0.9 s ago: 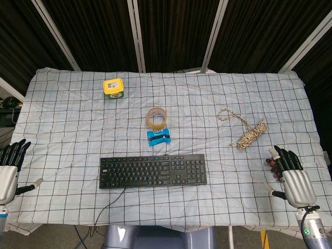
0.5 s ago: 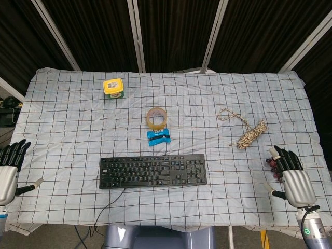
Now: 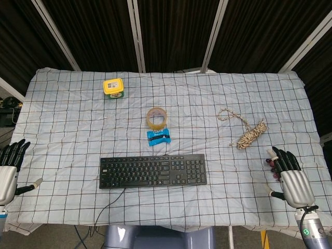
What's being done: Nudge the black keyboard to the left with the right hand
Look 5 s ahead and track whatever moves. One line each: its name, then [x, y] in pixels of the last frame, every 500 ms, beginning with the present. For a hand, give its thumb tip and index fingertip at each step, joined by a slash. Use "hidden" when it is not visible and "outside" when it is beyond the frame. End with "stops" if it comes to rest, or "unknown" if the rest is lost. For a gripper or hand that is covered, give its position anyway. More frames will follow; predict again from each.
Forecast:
right robot hand: [264, 185]/[268, 150] [257, 184]/[259, 151] [244, 182]/[240, 154] [232, 182]/[224, 159] [223, 183]/[215, 162] [216, 184]/[208, 162] [212, 182]/[204, 162] [209, 182]/[201, 161] [207, 181]/[200, 160] [210, 178]/[203, 155] [225, 178]/[218, 150]

